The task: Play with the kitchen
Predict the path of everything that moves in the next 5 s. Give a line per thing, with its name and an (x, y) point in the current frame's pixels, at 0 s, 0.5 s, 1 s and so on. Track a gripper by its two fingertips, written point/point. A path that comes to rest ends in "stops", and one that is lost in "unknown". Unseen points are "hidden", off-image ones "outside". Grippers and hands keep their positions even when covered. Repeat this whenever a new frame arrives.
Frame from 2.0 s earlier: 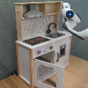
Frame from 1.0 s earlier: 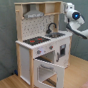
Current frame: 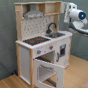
gripper: (65, 11)/(64, 13) (65, 8)/(63, 16) (65, 8)/(64, 16) (66, 11)/(65, 19) (64, 14)/(64, 22) (61, 17)/(62, 25) (57, 24)/(59, 30) (53, 32)/(56, 36) (51, 42)/(53, 45) (50, 51)/(52, 54) (50, 56)/(52, 60)

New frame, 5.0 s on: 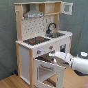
white oven door with window and gray handle: (49, 76) (49, 76) (49, 76) (49, 76) (49, 76) (49, 76) (49, 75) (49, 73) (49, 71) (48, 70) (47, 69)
gripper: (50, 56)/(52, 60) (50, 60)/(51, 65) (50, 64)/(51, 70) (50, 69)/(52, 75) (50, 68)/(52, 75) (53, 69)/(55, 76) (55, 67)/(57, 74) (58, 64)/(60, 70) (56, 62)/(59, 69) (53, 62)/(55, 69) (51, 60)/(53, 66)

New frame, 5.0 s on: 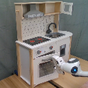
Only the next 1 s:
white oven door with window and gray handle: (47, 69) (45, 68) (44, 68)
gripper: (51, 60)/(53, 66) (51, 56)/(53, 62) (54, 56)/(56, 62)

